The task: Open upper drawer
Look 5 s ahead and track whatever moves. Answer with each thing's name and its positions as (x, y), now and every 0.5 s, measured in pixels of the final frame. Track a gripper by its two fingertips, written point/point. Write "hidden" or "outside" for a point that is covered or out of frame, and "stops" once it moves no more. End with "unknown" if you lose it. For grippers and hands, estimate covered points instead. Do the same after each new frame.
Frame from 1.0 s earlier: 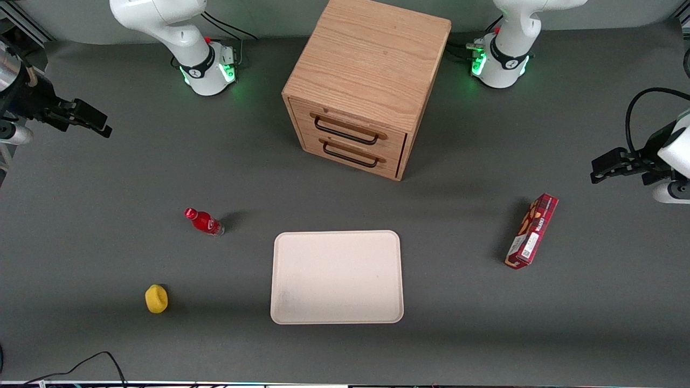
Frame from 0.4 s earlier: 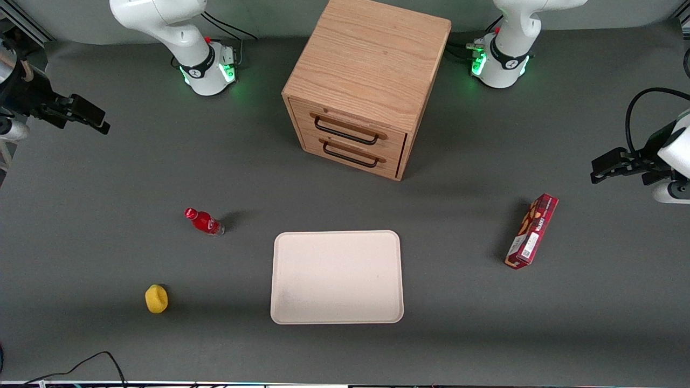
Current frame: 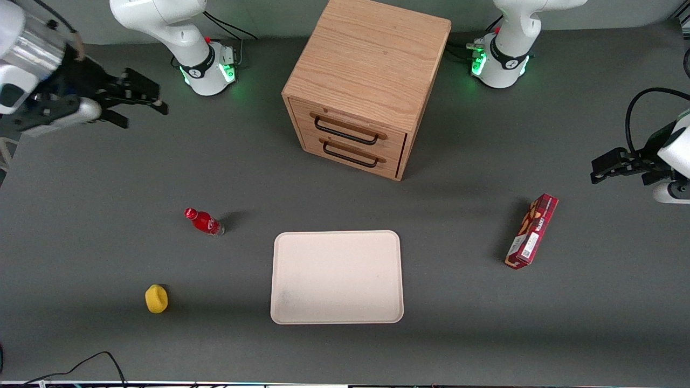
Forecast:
wooden upper drawer with black handle: (362, 95) (362, 95) (362, 95) (362, 95) (362, 95) (359, 102) (348, 128) (343, 139) (339, 147) (339, 149) (337, 152)
gripper: (131, 125)/(167, 112) (248, 141)/(275, 112) (318, 152)/(338, 123) (334, 158)/(352, 130) (333, 160)/(351, 133) (331, 167)/(349, 141) (319, 198)/(339, 174) (313, 209)/(333, 185) (304, 219)/(324, 194) (301, 220)/(321, 195) (300, 223)/(321, 198)

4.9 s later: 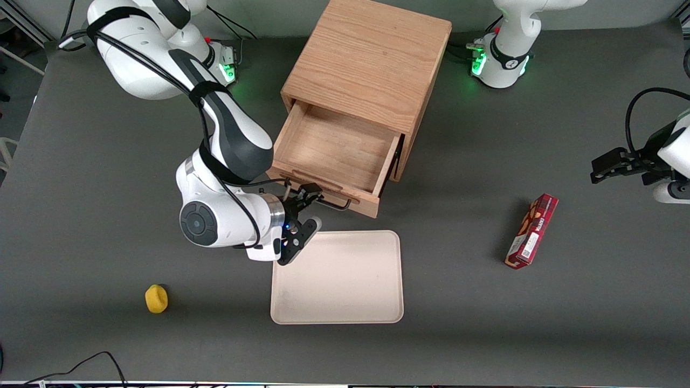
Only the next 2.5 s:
wooden upper drawer with black handle: (339, 149) (332, 164) (329, 171) stops
gripper: (300, 222)/(321, 197) (294, 238)/(315, 213) (279, 248)/(300, 221) (228, 222)/(258, 191) (117, 142)/(159, 132) (95, 118)/(136, 120)

